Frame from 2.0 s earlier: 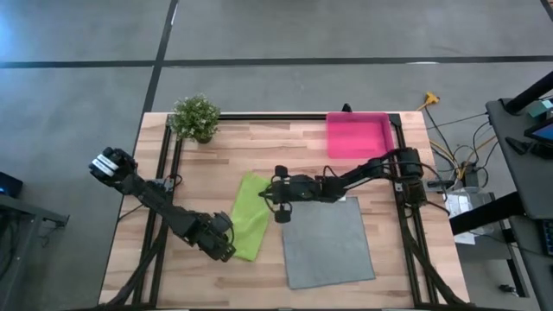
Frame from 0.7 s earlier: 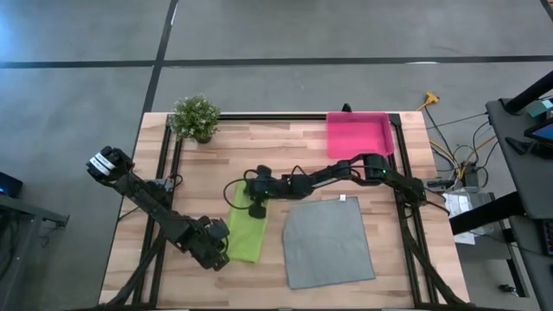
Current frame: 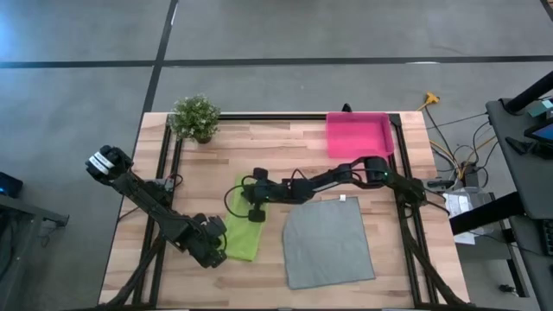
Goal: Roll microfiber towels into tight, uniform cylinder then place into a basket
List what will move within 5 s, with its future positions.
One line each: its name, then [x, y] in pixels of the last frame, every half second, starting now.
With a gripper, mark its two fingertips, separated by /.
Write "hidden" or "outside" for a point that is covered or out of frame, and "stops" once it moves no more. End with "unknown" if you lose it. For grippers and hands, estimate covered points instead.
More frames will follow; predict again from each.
green microfiber towel: [247, 217] [247, 217] [250, 219] [248, 219] [249, 220] [251, 223] [254, 226] [256, 229] stops
robot's left gripper: [220, 242]/[220, 242] [221, 238]/[221, 238] [231, 247]/[231, 247] [223, 248]/[223, 248] [224, 224]/[224, 224] [249, 213]/[249, 213] [239, 201]/[239, 201] [251, 225]/[251, 225] [250, 264]/[250, 264] [242, 264]/[235, 272] [250, 265]/[242, 270]
robot's right gripper: [241, 194]/[241, 194] [255, 221]/[255, 221] [253, 248]/[253, 248] [258, 250]/[258, 250] [262, 253]/[262, 253] [269, 258]/[268, 258] [272, 261]/[272, 261] [274, 261]/[274, 261] [275, 259]/[275, 259] stops

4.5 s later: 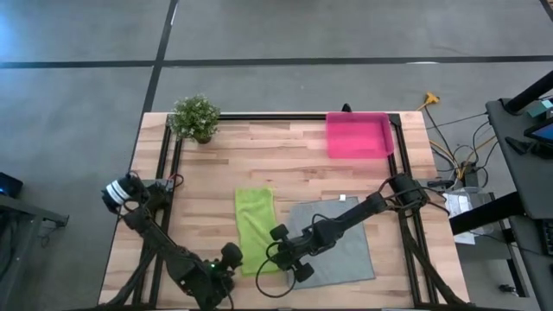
robot's left gripper: [242, 264]/[235, 272] [250, 265]/[242, 270] [249, 270]/[246, 272] [250, 272]/[250, 272] [254, 274]/[254, 275] [254, 271]/[254, 271] [255, 265]/[255, 265] [249, 265]/[249, 265] stops
robot's right gripper: [277, 259]/[277, 259] [277, 258]/[277, 258] [278, 258]/[278, 258] [277, 257]/[277, 257] [274, 251]/[274, 251] [279, 241]/[279, 241] [287, 229]/[287, 229] [292, 259]/[292, 259] [291, 264]/[289, 259] [288, 272]/[286, 270] [278, 263]/[278, 263]

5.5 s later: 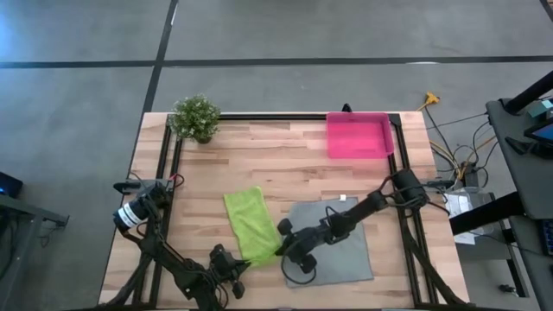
robot's left gripper: [249, 264]/[249, 264] [245, 272]/[245, 272] [245, 276]/[245, 277] [242, 274]/[243, 282] [249, 283]/[246, 287] [248, 270]/[244, 272] [248, 265]/[242, 267] [252, 263]/[247, 267] [252, 267]/[247, 271] stops

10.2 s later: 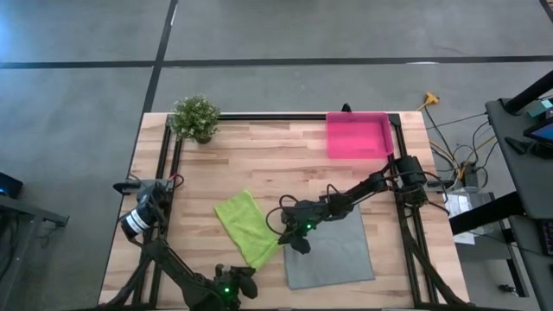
green microfiber towel: [249, 229] [249, 232] [249, 229] [248, 230] [247, 231] [246, 232] [247, 235] [247, 237] [250, 244] stops
robot's left gripper: [253, 271]/[253, 270] [252, 272]/[252, 272] [248, 264]/[248, 264] [250, 270]/[250, 270] [250, 270]/[250, 270] [251, 271]/[251, 271] [250, 273]/[250, 273] [250, 276]/[250, 276] [248, 291]/[248, 291] [240, 291]/[240, 291] [238, 300]/[238, 300]
robot's right gripper: [280, 243]/[280, 242] [279, 242]/[279, 242] [283, 246]/[283, 243] [287, 252]/[282, 243] [284, 255]/[279, 249] [283, 255]/[278, 249] [282, 254]/[279, 251] [279, 254]/[279, 254] stops

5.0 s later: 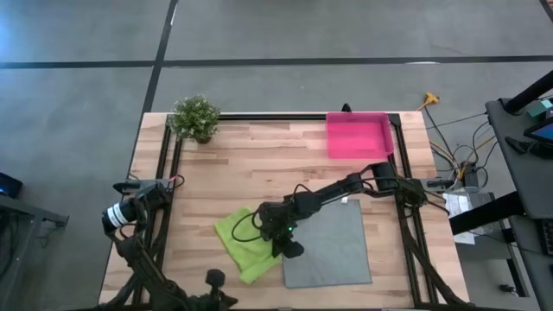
robot's left gripper: [238, 300]/[238, 300] [243, 281]/[243, 281] [241, 273]/[234, 276] [253, 278]/[244, 277] [254, 277]/[248, 279] [253, 274]/[251, 276] stops
robot's right gripper: [277, 258]/[277, 258] [277, 258]/[277, 258] [276, 258]/[276, 258] [275, 257]/[275, 257] [275, 257]/[275, 257] [275, 257]/[275, 257] [273, 257]/[273, 257] [272, 254]/[271, 252] [275, 260]/[268, 251] [268, 272]/[260, 266] [265, 273]/[261, 270]

